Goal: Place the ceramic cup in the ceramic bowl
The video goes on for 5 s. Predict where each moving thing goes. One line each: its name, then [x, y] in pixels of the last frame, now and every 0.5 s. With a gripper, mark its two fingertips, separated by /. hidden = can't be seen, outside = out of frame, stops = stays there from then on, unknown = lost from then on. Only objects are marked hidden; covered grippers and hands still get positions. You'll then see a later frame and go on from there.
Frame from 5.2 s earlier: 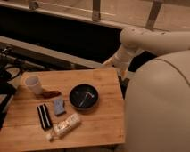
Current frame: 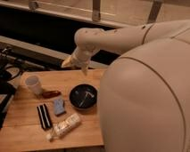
robot's right gripper: [65, 69]/[86, 75] [61, 71]/[83, 76] [56, 73]/[77, 78] [48, 69]/[68, 74] [45, 70]/[65, 75] [43, 71]/[63, 76] [33, 74]/[53, 79] [26, 76]/[47, 79] [29, 76]/[50, 79] [26, 78]/[46, 81] [28, 80]/[46, 83]

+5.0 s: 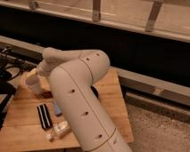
translucent white cup: [34, 85] [37, 84] [40, 82] [43, 81] [45, 80] [48, 79] [51, 77] [54, 76] [57, 75] [60, 74] [62, 72]
robot's right gripper: [28, 80]/[46, 83] [33, 82]/[40, 83] [35, 81]/[38, 81] [35, 79]/[38, 80] [35, 77]/[38, 77] [36, 74]/[39, 74] [49, 65]/[52, 66] [52, 70]/[55, 71] [54, 75]/[57, 76] [54, 80]/[57, 81] [71, 73]/[74, 74]

